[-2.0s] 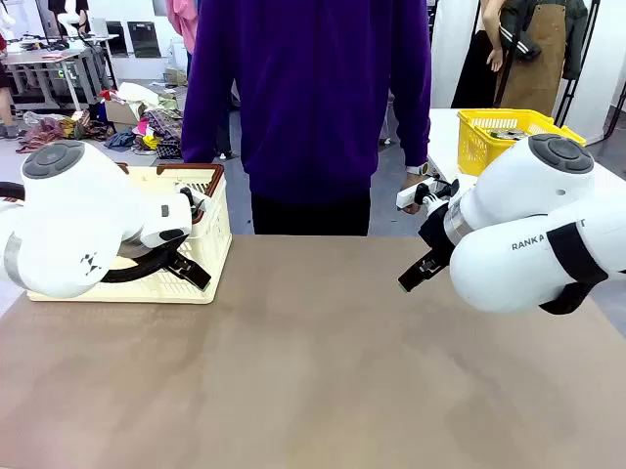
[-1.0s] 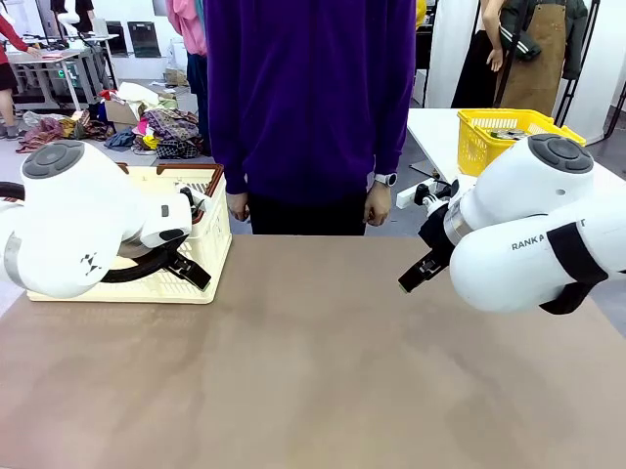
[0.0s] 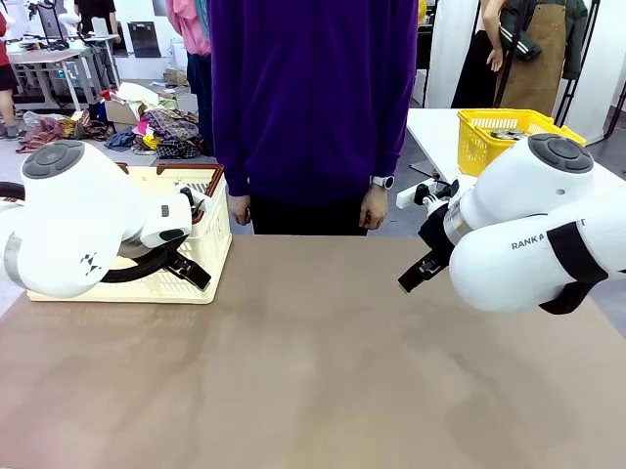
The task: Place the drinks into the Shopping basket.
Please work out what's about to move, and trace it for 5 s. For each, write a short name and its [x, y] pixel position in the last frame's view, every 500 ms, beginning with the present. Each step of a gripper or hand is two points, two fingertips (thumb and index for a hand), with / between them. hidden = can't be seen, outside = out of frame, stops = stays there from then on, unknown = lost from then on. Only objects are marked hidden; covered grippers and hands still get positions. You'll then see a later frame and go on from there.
green soda can: [498, 152] [498, 152] [498, 152] [498, 152] [498, 152] [498, 152] [445, 183] [313, 261] [209, 321] [158, 351] [158, 351]
hand on the left: [249, 221]/[244, 224] [250, 220]/[244, 224] [250, 220]/[244, 224] [258, 221]/[252, 225] [276, 223]/[270, 228] [294, 225]/[288, 231] [291, 221]/[285, 227] [257, 210]/[252, 213] [236, 203]/[232, 205] outside [265, 214]/[261, 216]
hand on the right: [360, 225]/[368, 229] [360, 224]/[368, 226] [360, 224]/[368, 223] [378, 211]/[387, 210] [422, 180]/[435, 179] [466, 150]/[483, 148] [441, 160]/[458, 163] [312, 233]/[325, 246] [215, 280]/[223, 301] [220, 274]/[223, 293] [392, 220]/[399, 223]
robot's left gripper: [204, 288]/[173, 268] [236, 301]/[201, 298] [146, 147]/[141, 181] outside outside outside outside outside outside outside outside
robot's right gripper: [436, 268]/[403, 288] [411, 290]/[375, 286] [469, 250]/[465, 204] outside outside stops

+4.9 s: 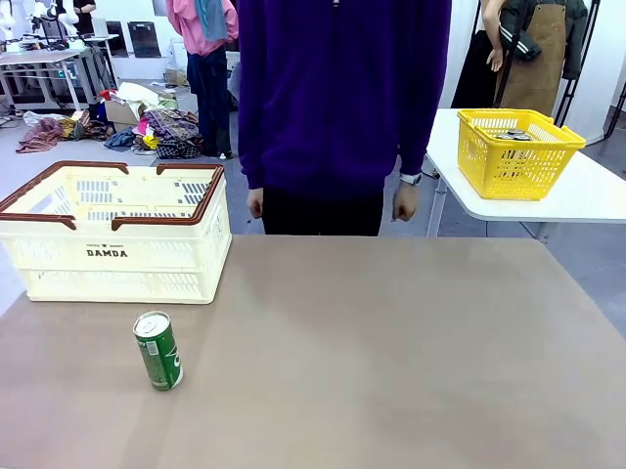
green soda can: [158, 351] [158, 351] [158, 351] [158, 351] [158, 351] [158, 351] [158, 351] [158, 351] [158, 351] [154, 350] [137, 337]
blue Pocari Sweat can: [510, 152] [510, 152] [510, 152] [510, 152] [510, 152] [508, 138] [529, 92] [381, 310] [363, 370] stops
hand on the left: [261, 215]/[257, 218] [279, 208]/[276, 210] [268, 210]/[263, 213] [267, 218]/[260, 221] [281, 227]/[272, 232] [273, 226]/[265, 230] [259, 223]/[251, 227] [247, 193]/[242, 195] [251, 179]/[248, 181] [248, 183]/[245, 185] [248, 185]/[245, 187]
hand on the right: [394, 217]/[401, 220] [383, 233]/[393, 235] [387, 225]/[395, 229] [428, 173]/[438, 175] [507, 123]/[521, 119] [502, 129]/[516, 121] [518, 86]/[544, 88] [362, 298]/[377, 329] [334, 358]/[340, 396] [343, 353]/[348, 388] [348, 341]/[354, 374]
robot's left gripper: outside outside [148, 279]/[102, 298] [128, 265]/[84, 289] [165, 283]/[114, 295] [177, 294]/[122, 301] [179, 296]/[126, 310] [180, 324]/[127, 336] [186, 336]/[133, 346] [177, 349]/[142, 354] [176, 345]/[144, 350]

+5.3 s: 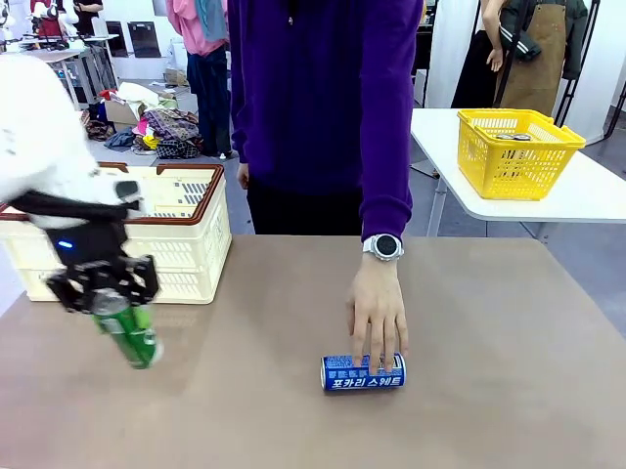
green soda can: [127, 329] [53, 323] [20, 258] [14, 154] [31, 141] [38, 158] [56, 173] [78, 193] [95, 212] [105, 227] [117, 256]
hand on the left: [248, 187]/[245, 189] [253, 205]/[249, 208] [265, 214]/[260, 217] [281, 215]/[275, 218] [280, 215]/[274, 218] [267, 214]/[261, 216] [256, 214]/[249, 216] [254, 216]/[247, 219] [256, 219]/[248, 222] stops
hand on the right: [351, 334]/[357, 365] [374, 250]/[381, 261] [382, 218]/[389, 223] [380, 223]/[386, 228] [387, 223]/[393, 227] [372, 222]/[378, 227] [364, 222]/[370, 226] [364, 223]/[370, 228] [365, 227]/[371, 231] [361, 229]/[367, 233] [360, 230]/[367, 234]
robot's left gripper: [149, 328]/[115, 332] [7, 303]/outside [30, 317]/outside [4, 145]/outside [38, 135]/[10, 139] [50, 156]/[27, 163] [58, 160]/[35, 164] [89, 193]/[70, 196] [106, 211]/[87, 213] [112, 217]/[92, 219] [115, 213]/[85, 216]

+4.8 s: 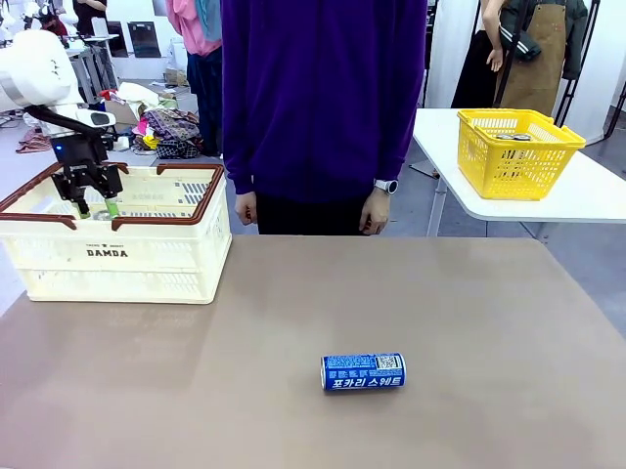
green soda can: [112, 240] [124, 279] stops
robot's left gripper: [114, 217]/[89, 219] [115, 209]/[83, 212] [100, 180]/[68, 185] [44, 149]/[34, 171] outside/[5, 187] outside/[10, 185] outside/[11, 188] outside/[11, 188] [90, 149]/[99, 169] [262, 240]/[257, 233] [299, 278]/[296, 256]

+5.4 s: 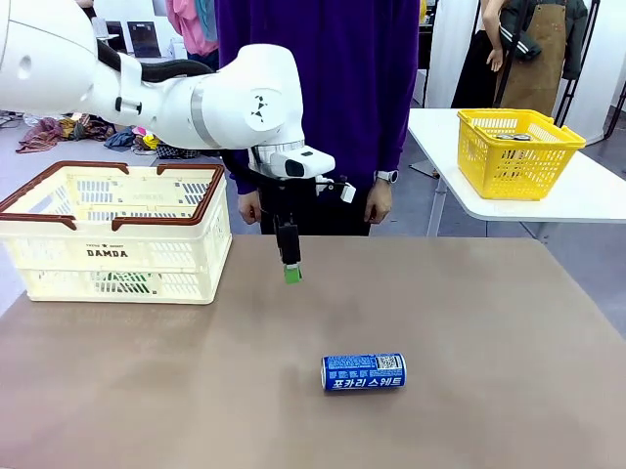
blue Pocari Sweat can: [363, 372] [363, 372] [363, 372] [363, 370] [362, 366] [362, 363] [363, 359] [359, 349] [346, 306] [340, 289] [281, 232]
hand on the left: [259, 220]/[252, 223] [273, 224]/[266, 228] outside outside outside outside outside outside [259, 221]/[252, 224] stops
robot's left gripper: [293, 282]/[290, 262] [344, 297]/[338, 270] [371, 344]/[362, 305] [363, 383]/[357, 338] [354, 383]/[351, 341] [358, 382]/[355, 341] [358, 380]/[357, 355] [357, 372]/[355, 347] [340, 313]/[335, 286] [344, 318]/[339, 292] [291, 267]/[288, 241]

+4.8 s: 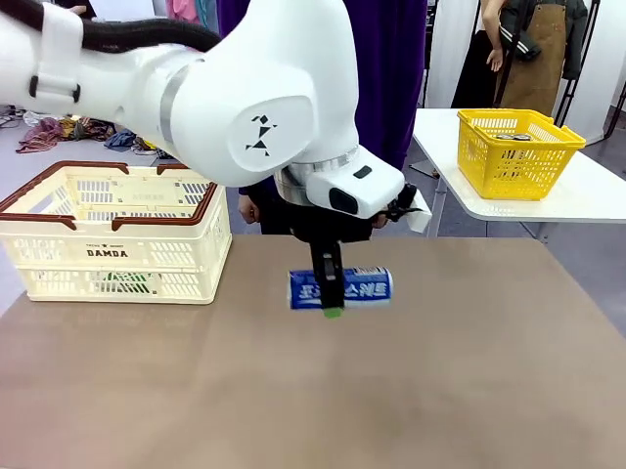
blue Pocari Sweat can: [340, 288] [166, 186] [53, 150] [69, 140] [72, 144] [104, 165] [131, 191] [152, 210] [157, 220] [165, 236] [174, 260]
robot's left gripper: [332, 312]/[329, 284] [157, 199]/[148, 174] [74, 165]/[42, 160] [94, 160]/[61, 159] [95, 161]/[63, 160] [119, 168]/[92, 170] [155, 195]/[132, 198] [171, 217]/[149, 220] [180, 234]/[158, 236] [179, 233]/[157, 235] [184, 227]/[147, 230]

